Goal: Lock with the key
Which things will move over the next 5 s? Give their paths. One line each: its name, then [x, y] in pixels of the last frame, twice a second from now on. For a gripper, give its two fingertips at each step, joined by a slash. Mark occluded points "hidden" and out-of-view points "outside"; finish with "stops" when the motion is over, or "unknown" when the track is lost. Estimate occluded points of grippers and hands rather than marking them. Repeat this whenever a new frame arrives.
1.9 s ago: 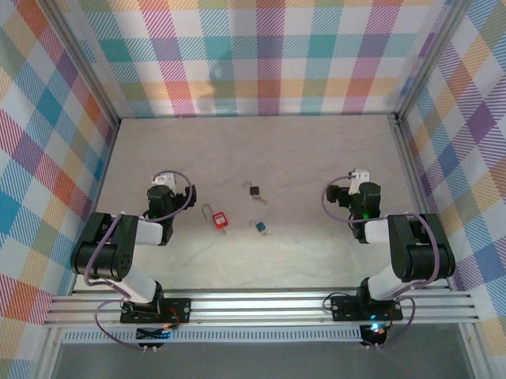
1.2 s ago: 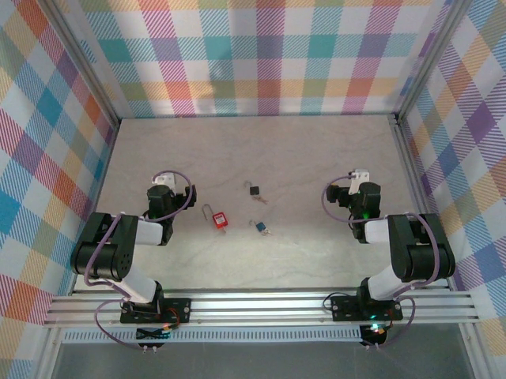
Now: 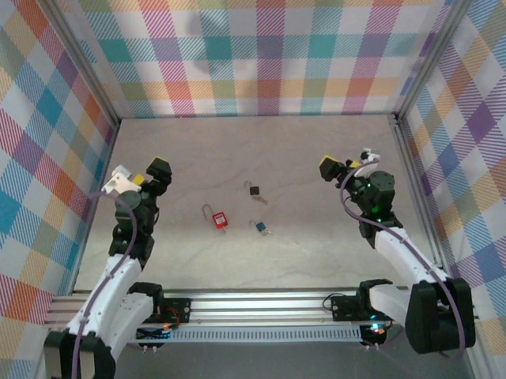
red padlock: [217, 217] [217, 217] [217, 217] [217, 217] [217, 217] [217, 217] [217, 217] hidden hidden hidden [242, 205]
robot's left gripper: [142, 175]/[159, 158] [163, 207]/[178, 186] [175, 219]/[194, 200] [162, 215]/[184, 196] [151, 211]/[174, 193] [131, 203]/[159, 186] [125, 205]/[154, 188] [124, 206]/[153, 188] [127, 206]/[155, 189] [136, 206]/[164, 190] [169, 207]/[189, 188]
robot's right gripper: [326, 157]/[347, 161] [300, 165]/[322, 169] [273, 189]/[298, 186] [237, 216]/[260, 205] [221, 225]/[241, 212] [215, 226]/[232, 216] [215, 226]/[229, 217] [216, 225]/[228, 218] [218, 222]/[227, 218] [221, 223]/[230, 218] [240, 211]/[248, 207]

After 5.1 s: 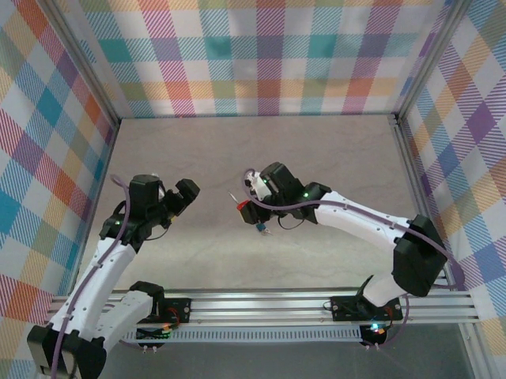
red padlock: [242, 205] [240, 216] [240, 216] [240, 216] [240, 216] [240, 215] [241, 215] [243, 215] [244, 214] stops
robot's left gripper: [177, 209]/[195, 189] [209, 211]/[226, 192] [220, 212]/[235, 195] [225, 208]/[234, 197] [227, 206]/[232, 200] [229, 205]/[231, 202] [230, 204]/[231, 203] [233, 201]/[233, 201] [233, 195]/[233, 195] stops
robot's right gripper: [243, 214]/[250, 210] [243, 225]/[250, 220] [242, 225]/[249, 220] [242, 225]/[248, 221] [241, 225]/[248, 221] [242, 225]/[248, 221] [242, 227]/[249, 222] [245, 225]/[251, 220] [246, 220]/[252, 214] [250, 216]/[256, 210] [248, 216]/[255, 210]

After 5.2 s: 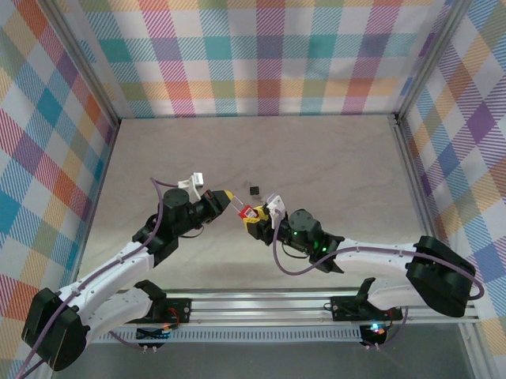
red padlock: [246, 210] [244, 207] [243, 205] [242, 203] [244, 201] [244, 205] [245, 208] [245, 210] [245, 211] [241, 208] [235, 205]
robot's left gripper: [232, 196]/[232, 196] [231, 194]/[231, 194] [232, 193]/[232, 193] [231, 194]/[232, 194] [224, 203]/[237, 201] [230, 202]/[244, 197] [236, 209]/[248, 206] [241, 211]/[248, 209] [243, 212]/[246, 211] [241, 211]/[244, 210] [236, 205]/[240, 204]
robot's right gripper: [247, 216]/[254, 210] [244, 212]/[251, 205] [242, 209]/[249, 202] [242, 211]/[249, 202] [244, 205]/[251, 197] [243, 213]/[249, 204] [242, 216]/[248, 206] [241, 218]/[246, 209] [241, 219]/[246, 210] [242, 218]/[247, 209] [242, 219]/[259, 193]

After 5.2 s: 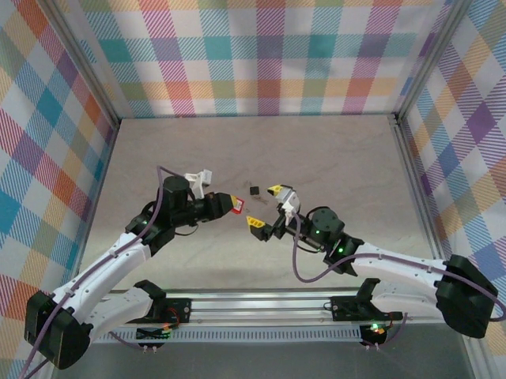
robot's right gripper: [249, 215]/[268, 191] [255, 212]/[265, 197] [249, 221]/[254, 213] [249, 216]/[253, 211] [250, 212]/[252, 209] [250, 212]/[252, 207] [250, 211]/[251, 208] [249, 213]/[249, 212] stops

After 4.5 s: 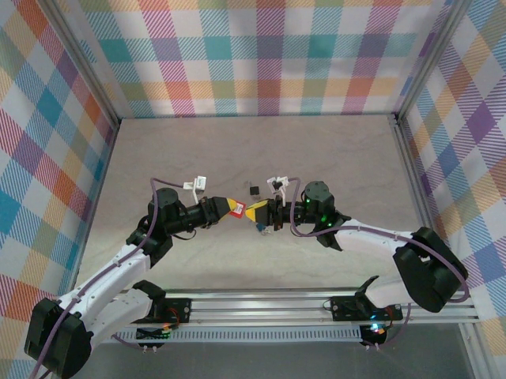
red padlock: [235, 208] [235, 205] [232, 209] [232, 212] [232, 214] [232, 216] stops
silver key: [247, 213] [248, 211] [245, 216] [244, 219] [243, 222] [242, 225] [242, 226] [244, 225] [245, 226] hidden [244, 227]
robot's left gripper: [234, 206]/[236, 204] [235, 203]/[236, 202] [231, 207]/[233, 206] [231, 206]/[234, 205] [230, 212]/[234, 211] [231, 213]/[235, 212] stops
robot's right gripper: [247, 212]/[248, 211] [247, 215]/[249, 212] [252, 210]/[256, 209] [246, 218]/[248, 217] [247, 222]/[248, 222] [242, 228]/[243, 227] [239, 230]/[242, 227] [242, 229]/[245, 224] [244, 227]/[245, 224] [243, 226]/[244, 224] [242, 230]/[242, 228]

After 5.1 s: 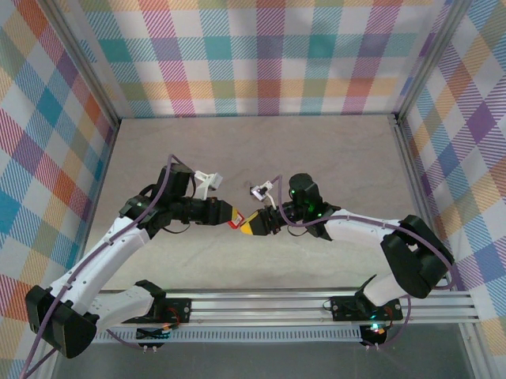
red padlock: [233, 218] [232, 218] [232, 219] [235, 217] [232, 213] [228, 208] [226, 202] stops
silver key: [244, 227] [243, 227] [241, 229] hidden [244, 221] [242, 213] [241, 205] stops
robot's left gripper: [233, 215]/[236, 215] [233, 215]/[236, 215] [232, 216]/[235, 216] [234, 215]/[237, 214] [230, 211]/[233, 210] [227, 206]/[229, 204] [226, 200]/[227, 198] stops
robot's right gripper: [242, 230]/[242, 228] [242, 230]/[242, 229] [242, 229]/[242, 228] [239, 231]/[239, 229] [244, 230]/[245, 226] [248, 221]/[250, 216] [245, 216]/[247, 212] [239, 207]/[240, 204] [238, 204]/[239, 202] stops

